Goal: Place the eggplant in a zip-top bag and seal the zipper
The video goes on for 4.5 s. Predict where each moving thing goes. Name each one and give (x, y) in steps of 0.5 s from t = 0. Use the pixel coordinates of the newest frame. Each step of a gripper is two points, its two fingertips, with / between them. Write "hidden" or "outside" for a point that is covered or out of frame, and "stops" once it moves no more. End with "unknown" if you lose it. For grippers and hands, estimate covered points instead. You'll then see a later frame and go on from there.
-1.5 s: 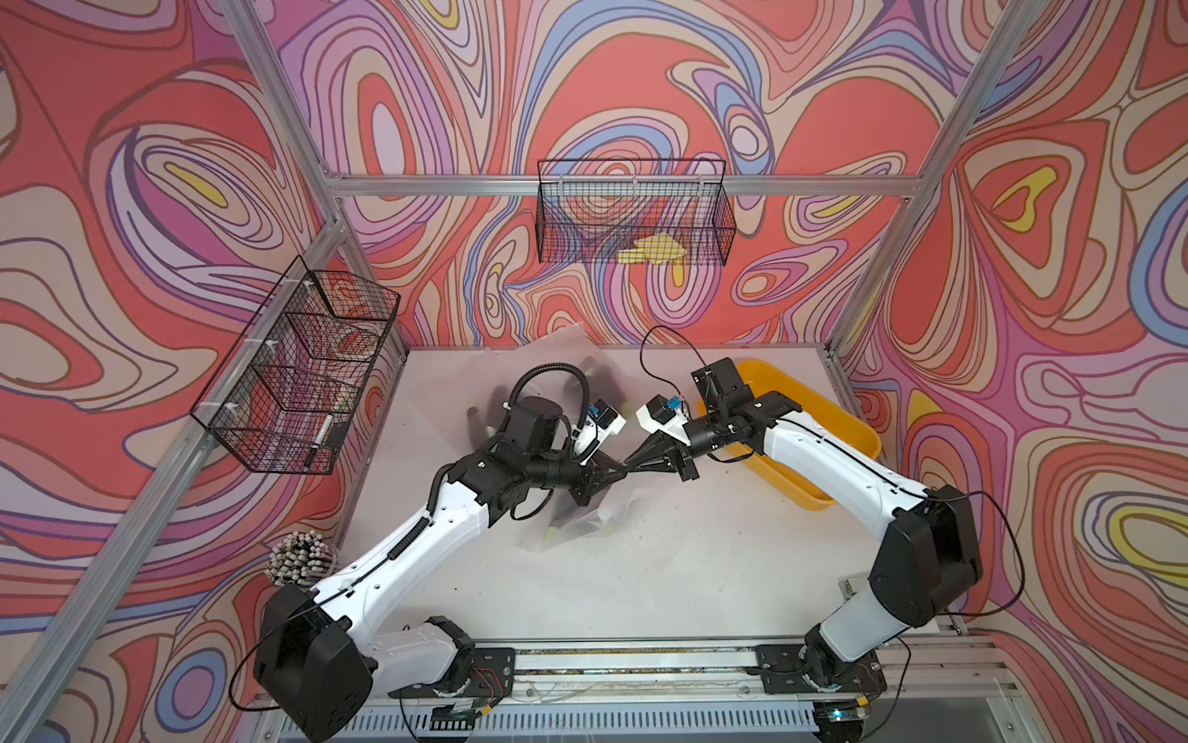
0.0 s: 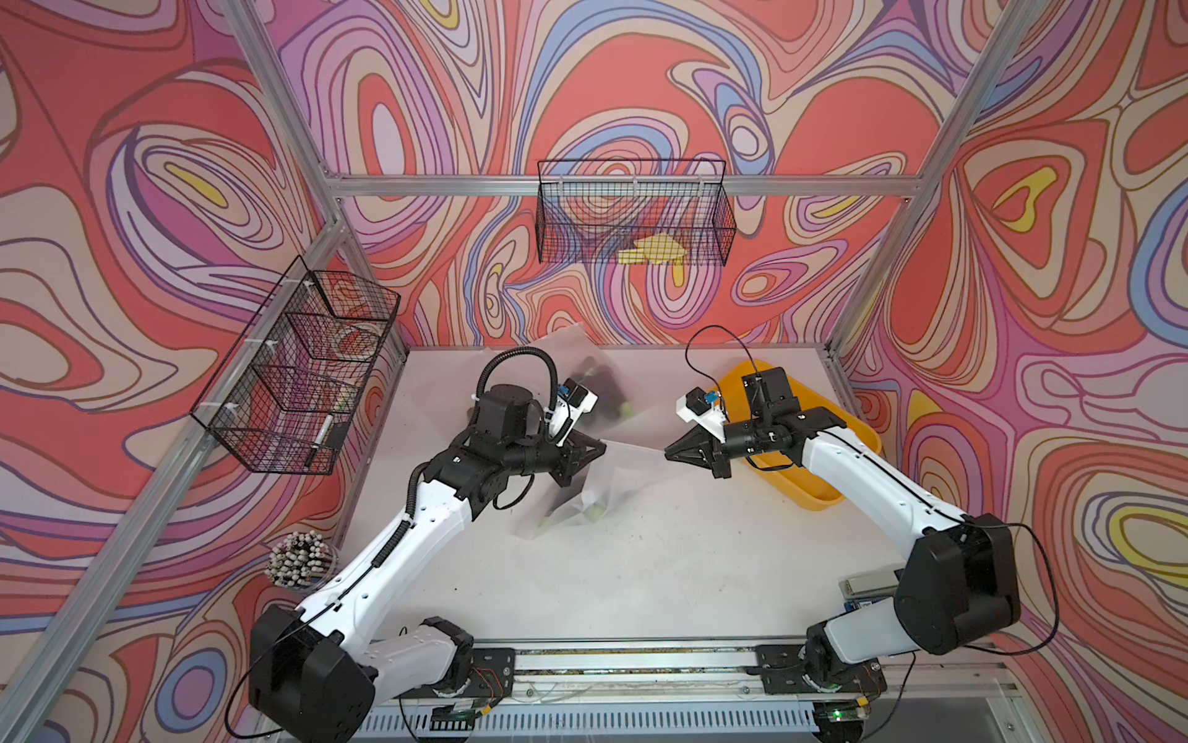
clear zip-top bag with eggplants: (590, 483) (593, 479) (594, 476) (595, 476) (596, 475) (603, 483) (622, 518) stops
robot's left gripper: (603, 447)/(603, 447) (596, 446)/(596, 446) (591, 444)/(591, 444) (590, 443)/(590, 443) (591, 443)/(591, 443) (611, 454)/(611, 454) (651, 496)/(662, 508) (520, 404)/(565, 412) (457, 447)/(502, 449) (457, 459)/(501, 459)
robot's right gripper: (668, 456)/(668, 454) (686, 453)/(687, 451) (693, 452)/(693, 450) (697, 449)/(698, 448) (701, 448)/(701, 447) (717, 403)/(729, 392) (723, 376)/(739, 370) (717, 419)/(759, 415) (742, 444)/(787, 445) (743, 435)/(787, 435)

